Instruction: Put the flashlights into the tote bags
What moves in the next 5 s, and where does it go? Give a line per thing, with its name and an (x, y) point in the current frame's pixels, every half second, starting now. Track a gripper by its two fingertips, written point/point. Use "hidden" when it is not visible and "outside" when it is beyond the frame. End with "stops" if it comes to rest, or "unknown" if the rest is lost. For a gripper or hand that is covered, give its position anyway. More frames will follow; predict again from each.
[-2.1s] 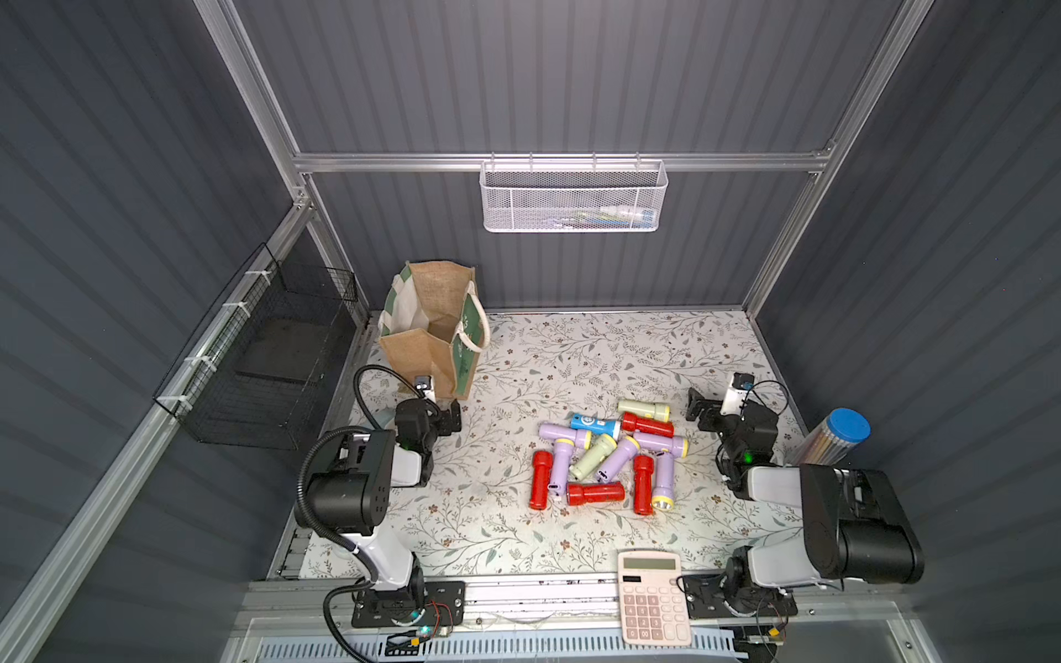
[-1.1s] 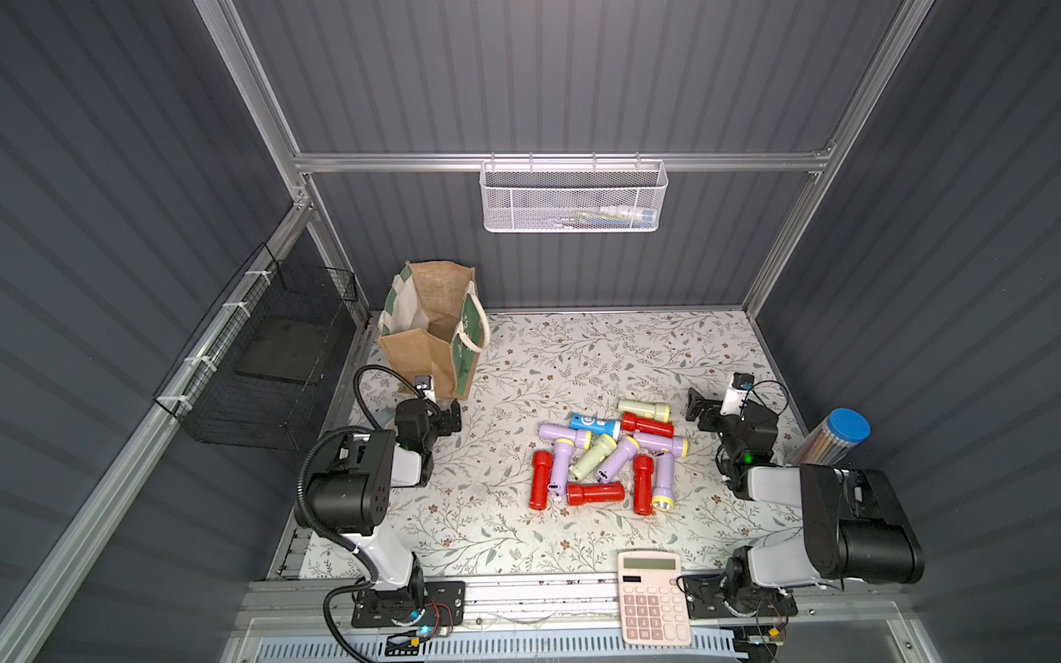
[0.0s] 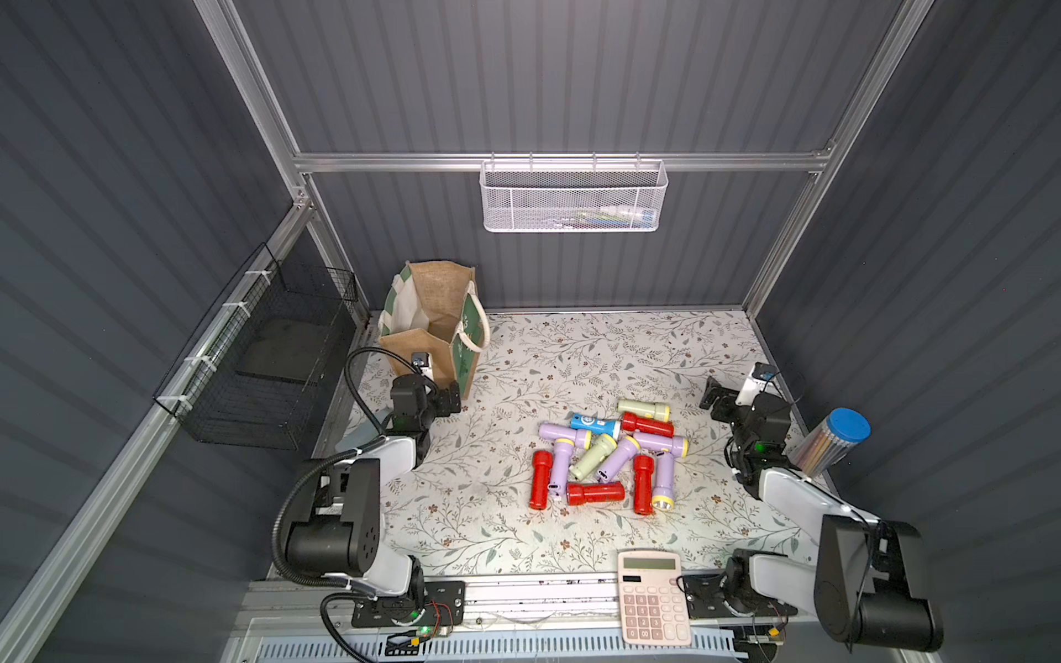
brown tote bag with green trim: (434, 331) (434, 331) (434, 331) (434, 331) (434, 331) (439, 339) (451, 355) (462, 371) stops
robot's left gripper: (416, 382)/(455, 381) (427, 367)/(469, 366) (414, 338)/(460, 336) (434, 307)/(476, 311) (456, 322)/(474, 326) (475, 333)/(476, 333) (499, 359)/(500, 359) (505, 369)/(519, 371) (485, 331)/(512, 336) (395, 337)/(429, 335) (417, 368)/(435, 366)
robot's right gripper: (711, 379)/(752, 388) (695, 370)/(740, 376) (661, 352)/(709, 351) (647, 362)/(692, 356) (652, 372)/(697, 366) (661, 376)/(704, 376) (661, 386)/(704, 387) (653, 392)/(694, 392) (647, 396)/(685, 397) (641, 396)/(678, 395) (639, 397)/(674, 396)

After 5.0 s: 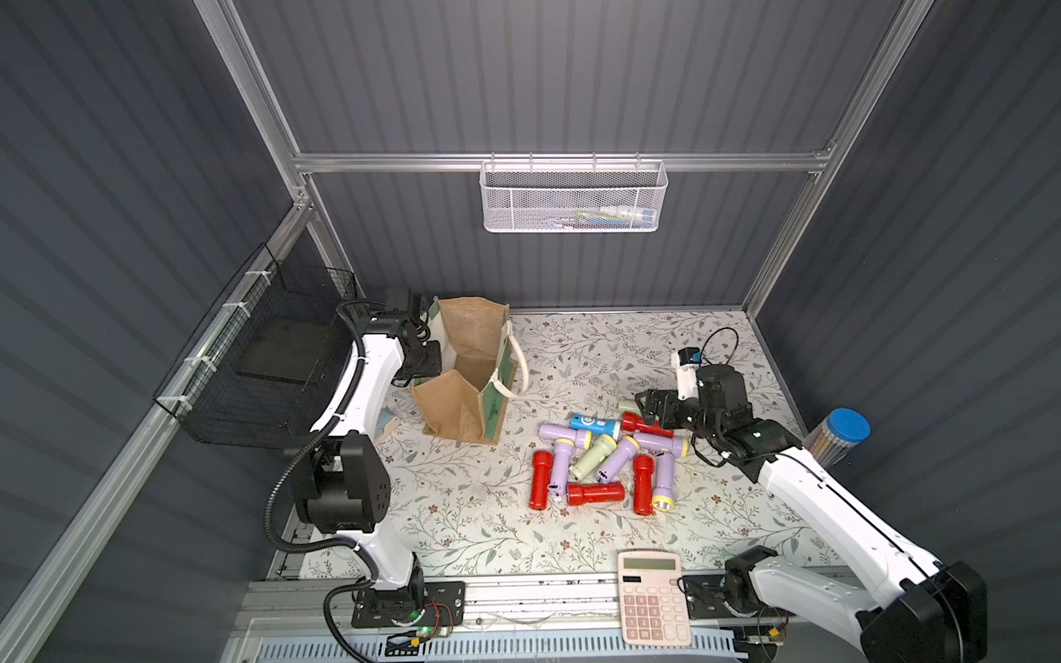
brown tote bag with green trim: (467, 373) (476, 385) (491, 431) stops
robot's left gripper: (417, 368)/(435, 366) (437, 388)/(440, 388) (450, 437)/(455, 436) (430, 428)/(465, 421) (429, 389)/(464, 386) (424, 373)/(458, 371) stops
robot's right gripper: (639, 397)/(674, 396) (638, 398)/(671, 398) (634, 403)/(665, 403) (643, 407)/(677, 409) (641, 399)/(671, 410) (634, 391)/(653, 414) (634, 387)/(649, 410) (631, 391)/(645, 412) (626, 388)/(641, 407) (626, 387)/(641, 400) (632, 390)/(644, 397)

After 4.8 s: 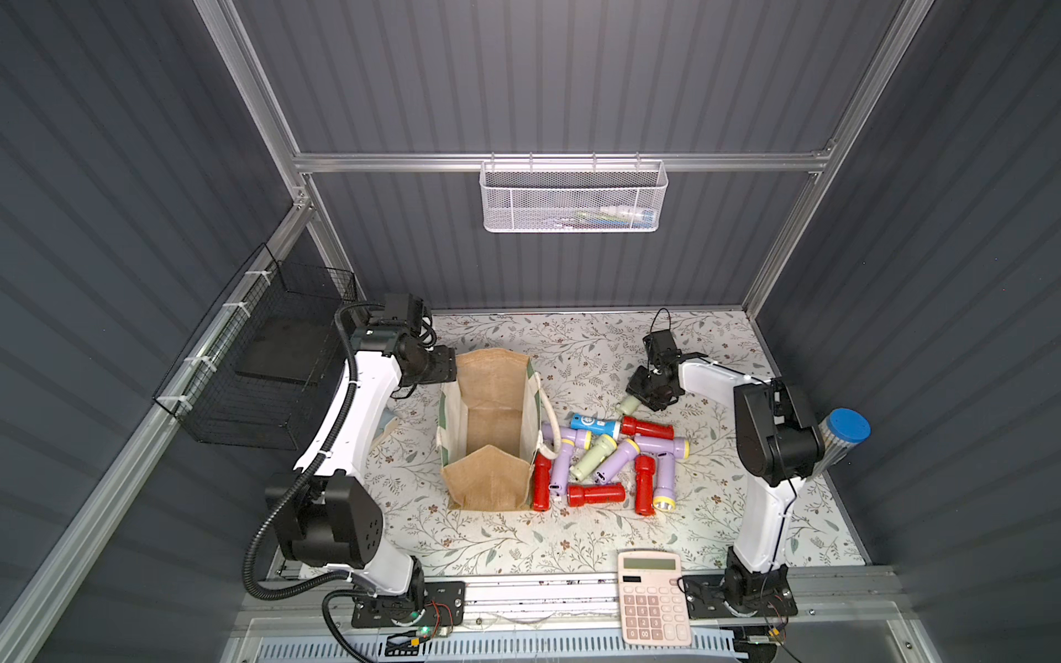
pale green flashlight: (640, 393) (645, 394) (654, 379) (647, 359) (615, 340) (538, 349) (511, 387) (496, 421) hidden (477, 452) (478, 452)
robot's left gripper: (424, 372)/(454, 369) (424, 371)/(452, 368) (429, 370)/(453, 368) (438, 375)/(456, 373) (441, 375)/(458, 373) (447, 381)/(461, 379) stops
robot's right gripper: (629, 390)/(642, 399) (635, 390)/(647, 396) (645, 371)/(658, 377) (643, 349)/(657, 354) (612, 332)/(624, 336) (529, 339)/(541, 341) (480, 392)/(492, 391) (483, 426)/(497, 423) (488, 442)/(501, 438) (486, 444)/(502, 442) (477, 442)/(498, 440)

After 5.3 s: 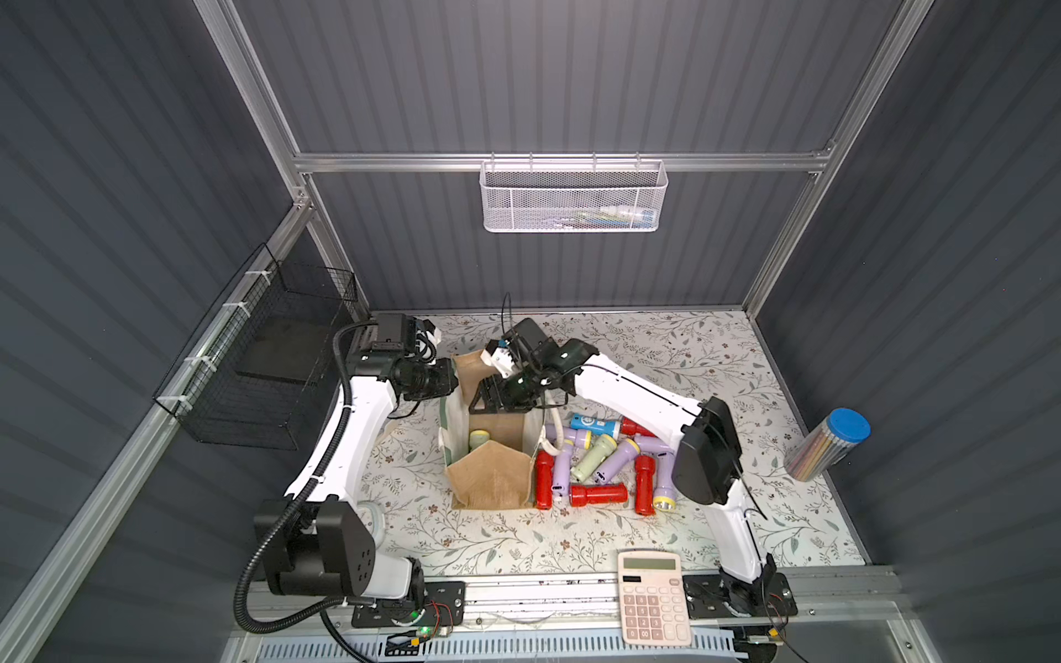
purple flashlight: (665, 481) (665, 481) (665, 481) (665, 481) (669, 482) (673, 483) (676, 484) (669, 457) (655, 415) (601, 372) (537, 357)
robot's right gripper: (471, 411)/(491, 410) (504, 385)/(524, 381) (613, 394)/(637, 400) (660, 455)/(684, 465) (659, 470)/(682, 478) (659, 472)/(681, 478) (665, 471)/(681, 476) (670, 459)/(685, 464) (661, 404)/(676, 410) (584, 351)/(597, 354) (520, 338)/(533, 339)

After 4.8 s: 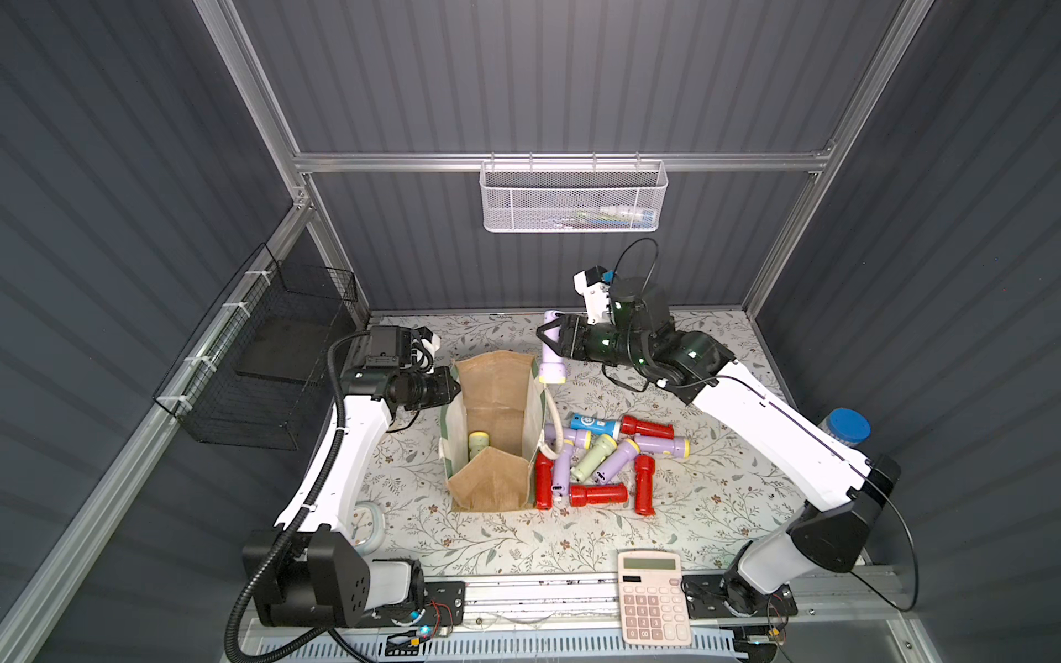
purple flashlight: (552, 346) (516, 373) (495, 407) (492, 421) hidden hidden hidden hidden (507, 454) stops
robot's right gripper: (543, 334)/(556, 336) (502, 361)/(514, 362) (473, 402)/(486, 401) (475, 414)/(488, 411) (479, 438)/(492, 434) (476, 442)/(490, 438) (477, 447)/(496, 442) (471, 448)/(495, 441) (457, 411)/(480, 400) (505, 395)/(528, 385) (603, 411)/(630, 413)

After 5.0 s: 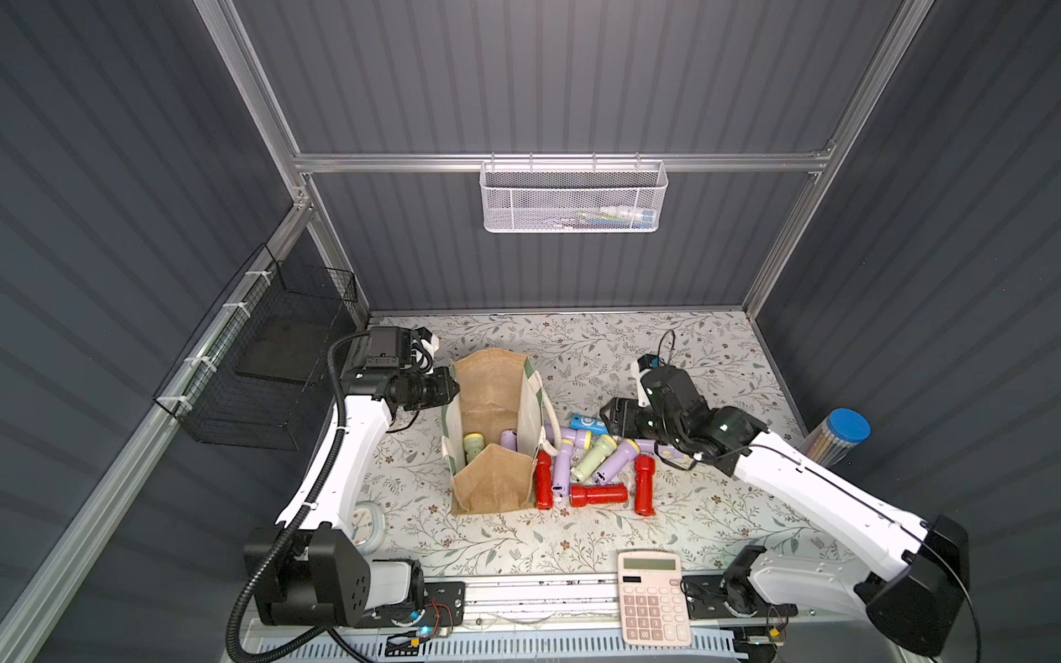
red flashlight: (643, 484) (643, 484) (643, 484) (643, 484) (645, 484) (649, 470) (645, 425) (607, 375) (551, 363) (498, 374) (477, 390)
robot's right gripper: (603, 411)/(630, 413) (642, 458)/(669, 469) (639, 476)/(666, 485) (630, 485)/(654, 492) (633, 491)/(653, 496) (641, 490)/(656, 494) (637, 426)/(652, 429) (601, 382)/(615, 385) (538, 358)/(552, 358) (472, 379)/(484, 375) (467, 406)/(480, 403)

